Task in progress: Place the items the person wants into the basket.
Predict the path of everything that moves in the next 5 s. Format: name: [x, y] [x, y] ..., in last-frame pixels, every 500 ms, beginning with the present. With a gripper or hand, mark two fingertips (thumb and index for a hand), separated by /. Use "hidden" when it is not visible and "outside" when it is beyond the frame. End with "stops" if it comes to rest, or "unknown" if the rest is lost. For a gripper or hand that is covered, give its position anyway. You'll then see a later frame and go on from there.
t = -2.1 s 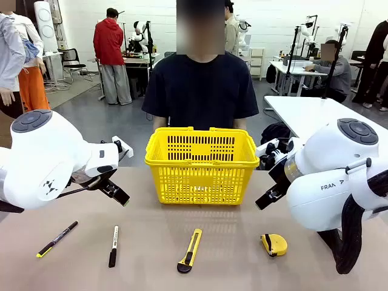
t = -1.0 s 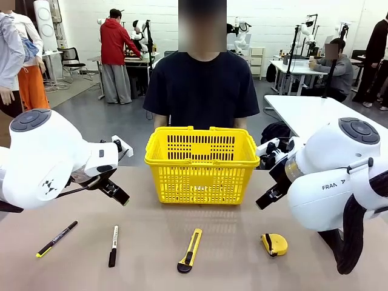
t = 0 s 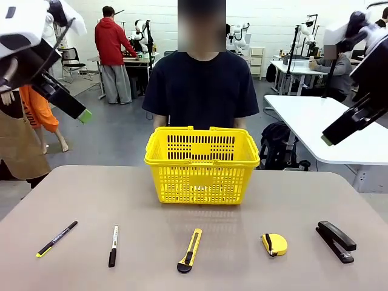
hand on the right: outside outside outside outside outside [212, 112]/[211, 118] [205, 134]/[205, 145] [196, 163]/[196, 182] [194, 165]/[195, 184] [197, 165]/[198, 185] [200, 162]/[201, 182]
robot's left gripper: [85, 117]/[60, 94] [83, 121]/[66, 104] outside outside outside outside outside outside outside [44, 118]/[27, 110] [168, 210]/[140, 196]
robot's right gripper: [364, 115]/[327, 139] [359, 121]/[335, 138] outside outside outside stops

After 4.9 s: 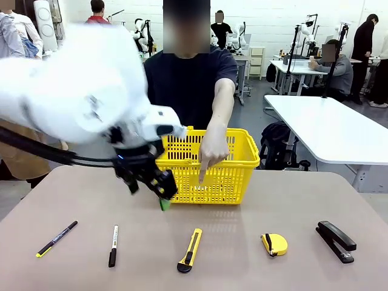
yellow utility knife: [190, 251] [190, 251] [190, 251] [190, 251] [190, 251] [190, 251] [190, 251] [190, 251] [190, 251] [190, 236] [190, 222]
hand on the right: [200, 162]/[201, 183] [202, 161]/[202, 180] [204, 160]/[202, 179] [207, 155]/[205, 171] outside outside outside outside outside outside outside
robot's left gripper: [159, 202]/[131, 188] [182, 214]/[154, 203] [190, 222]/[162, 210] [190, 221]/[161, 209] [195, 238]/[166, 226] [198, 256]/[168, 244] [205, 254]/[175, 244] [200, 255]/[180, 249] [201, 256]/[184, 251] [198, 254]/[189, 251] [197, 225]/[188, 220]

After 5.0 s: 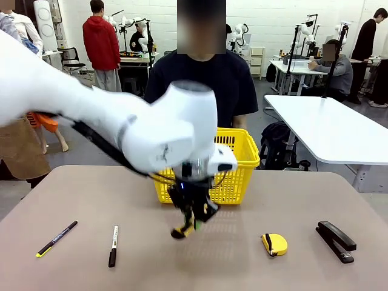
yellow utility knife: [190, 222] [194, 143] [208, 129] [210, 139] [210, 148] [209, 157] [208, 167] [209, 185] [209, 189] stops
robot's left gripper: [197, 225]/[188, 220] [200, 142]/[192, 138] [210, 136]/[204, 133] [212, 141]/[207, 138] [212, 151]/[206, 147] [211, 160]/[207, 155] [209, 169]/[199, 158] [209, 167]/[200, 156] [209, 166]/[197, 151] [212, 136]/[191, 126] [166, 129]/[140, 119]

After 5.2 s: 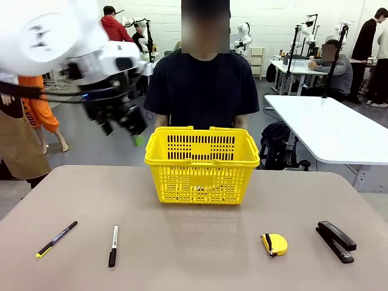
hand on the left: outside outside outside outside outside outside outside [94, 139]/[84, 142] [83, 167]/[72, 184] [82, 175]/[70, 195] [80, 175]/[68, 194]
robot's left gripper: [138, 143]/[111, 134] [110, 149]/[83, 140] [112, 150]/[85, 140] [37, 127]/[34, 116] outside outside outside outside outside outside [17, 176]/[15, 159]

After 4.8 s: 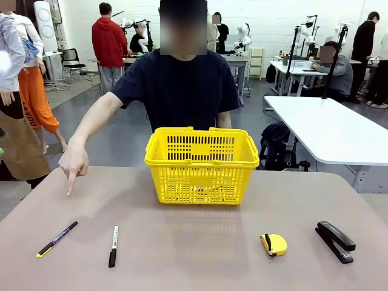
hand on the left: [79, 175]/[68, 195] [81, 175]/[69, 194] [87, 171]/[76, 190] [93, 168]/[82, 187] [97, 166]/[86, 185] [96, 165]/[84, 184] stops
robot's left gripper: outside [42, 199]/[33, 184] [51, 208]/[40, 193] [51, 211]/[41, 195] [69, 210]/[55, 188] [73, 223]/[56, 206] [72, 229]/[55, 214] [68, 233]/[52, 218] [68, 239]/[52, 224] [65, 235]/[61, 231] [66, 232]/[62, 228]

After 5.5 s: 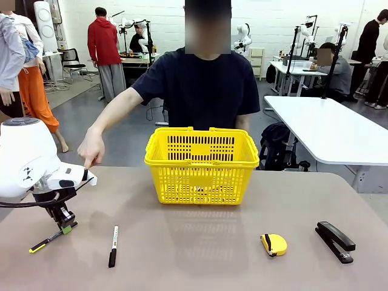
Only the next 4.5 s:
black and yellow highlighter pen: [53, 237] [88, 202] [122, 167] [156, 132] [179, 127] [179, 127] [182, 135] [184, 145] [185, 155] [186, 161]
robot's left gripper: [65, 231]/[63, 229] [60, 207]/[59, 205] [69, 169]/[68, 166] [168, 132]/[167, 130] [192, 126]/[191, 124] [192, 127]/[191, 125] [194, 135]/[193, 133] [197, 152]/[197, 150] [198, 163]/[196, 149] [197, 161]/[196, 149]

